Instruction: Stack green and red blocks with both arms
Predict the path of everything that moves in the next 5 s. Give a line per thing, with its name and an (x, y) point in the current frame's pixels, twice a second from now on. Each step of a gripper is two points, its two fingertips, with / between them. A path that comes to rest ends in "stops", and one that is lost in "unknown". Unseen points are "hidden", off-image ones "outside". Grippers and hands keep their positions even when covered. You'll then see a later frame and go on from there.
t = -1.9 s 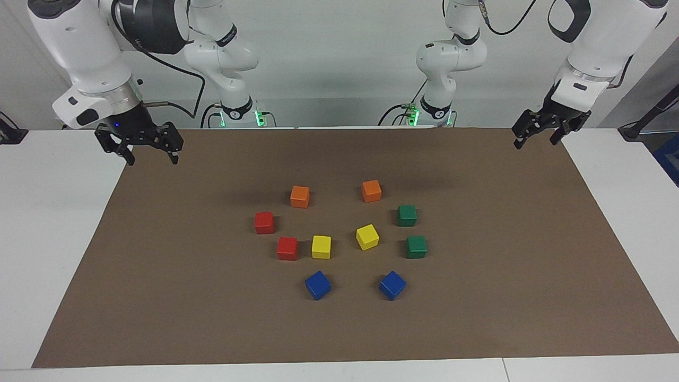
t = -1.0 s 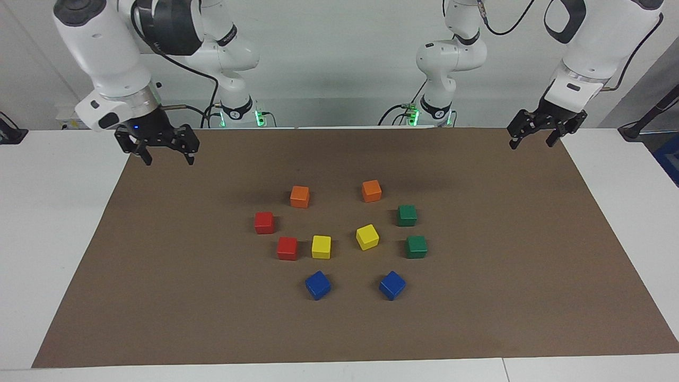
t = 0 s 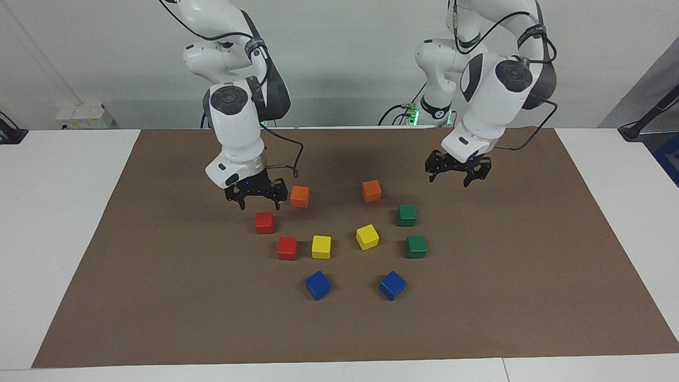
red block: (264, 223) (264, 223) (264, 223) (264, 223) (245, 224) (196, 227) (175, 231) (178, 236) stops
green block: (406, 215) (406, 215) (406, 215) (406, 215) (404, 215) (425, 217) (486, 214) (536, 210) (534, 216) stops
robot's left gripper: (433, 180)/(464, 184) (405, 196)/(434, 200) (401, 207)/(429, 209) (389, 215)/(416, 216) (389, 215)/(414, 216) (402, 219)/(417, 219) (481, 215)/(498, 215) (529, 209)/(544, 209) (523, 217)/(538, 216) (522, 218)/(537, 217) (522, 215)/(549, 215)
robot's right gripper: (245, 208)/(277, 208) (245, 215)/(276, 215) (247, 218)/(276, 218) (249, 222)/(277, 222) (253, 228)/(269, 228) (176, 233)/(196, 230) (170, 235)/(189, 232) (172, 241)/(190, 239) (170, 241)/(190, 239) (163, 238)/(195, 234) (172, 208)/(211, 207)

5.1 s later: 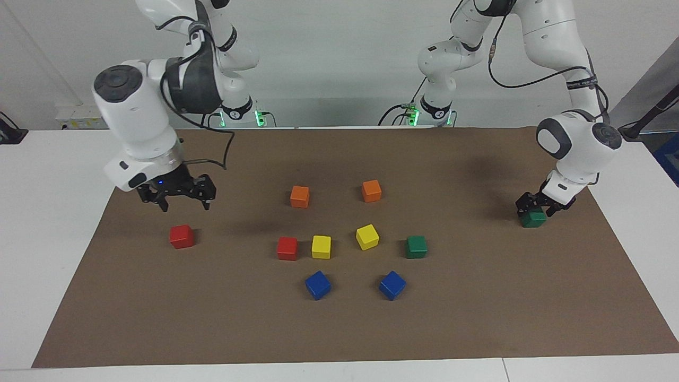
red block: (287, 248) (287, 248) (287, 248) (287, 248) (287, 248) (287, 248) (286, 248) (265, 246) (197, 230) (168, 222) (170, 225)
green block: (416, 247) (416, 247) (416, 247) (416, 247) (416, 247) (418, 247) (451, 238) (512, 216) (555, 203) (548, 204) (544, 207)
robot's left gripper: (528, 213)/(556, 213) (475, 221)/(506, 218) (416, 238)/(446, 238) (409, 248)/(439, 249) (401, 250)/(431, 251) (406, 251)/(423, 252) (440, 244)/(457, 244) (527, 207)/(545, 209) (539, 205)/(556, 207) stops
robot's right gripper: (204, 206)/(241, 208) (260, 223)/(293, 229) (264, 234)/(295, 241) (266, 238)/(296, 244) (269, 242)/(299, 248) (271, 244)/(300, 250) (274, 247)/(297, 251) (250, 245)/(269, 245) (164, 221)/(187, 217) (159, 223)/(180, 220) (163, 225)/(183, 222)

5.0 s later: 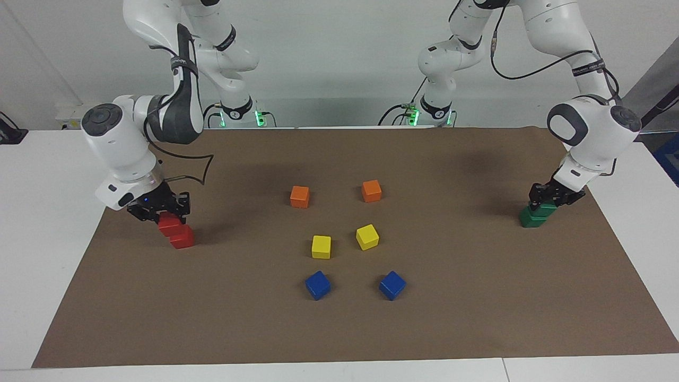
robot's left gripper: (536, 209)/(552, 210) (537, 211)/(553, 211) (537, 213)/(552, 213) (530, 212)/(557, 212) (539, 205)/(567, 206) (551, 181)/(583, 183) (548, 159)/(581, 159) (539, 155)/(571, 153) (528, 152)/(563, 152) stops
robot's right gripper: (163, 225)/(183, 222) (163, 228)/(182, 225) (167, 229)/(186, 226) (167, 230)/(186, 227) (167, 230)/(186, 227) (165, 230)/(184, 227) (166, 230)/(184, 227) (158, 230)/(189, 225) (156, 230)/(189, 225) (154, 204)/(190, 199) (166, 146)/(203, 142)

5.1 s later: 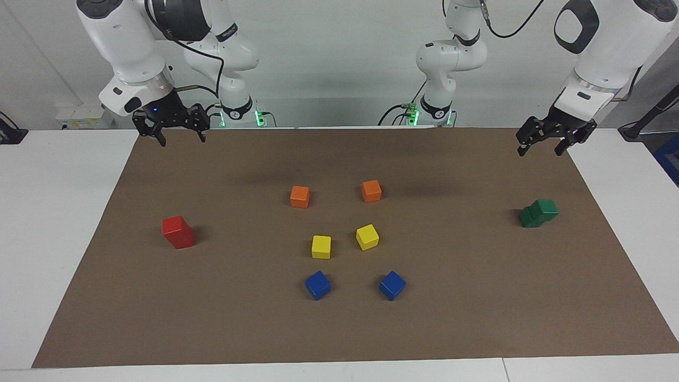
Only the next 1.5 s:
robot's right gripper: (165, 144)/(202, 140) (174, 146)/(211, 141) (167, 153)/(204, 150) (163, 159)/(201, 155)

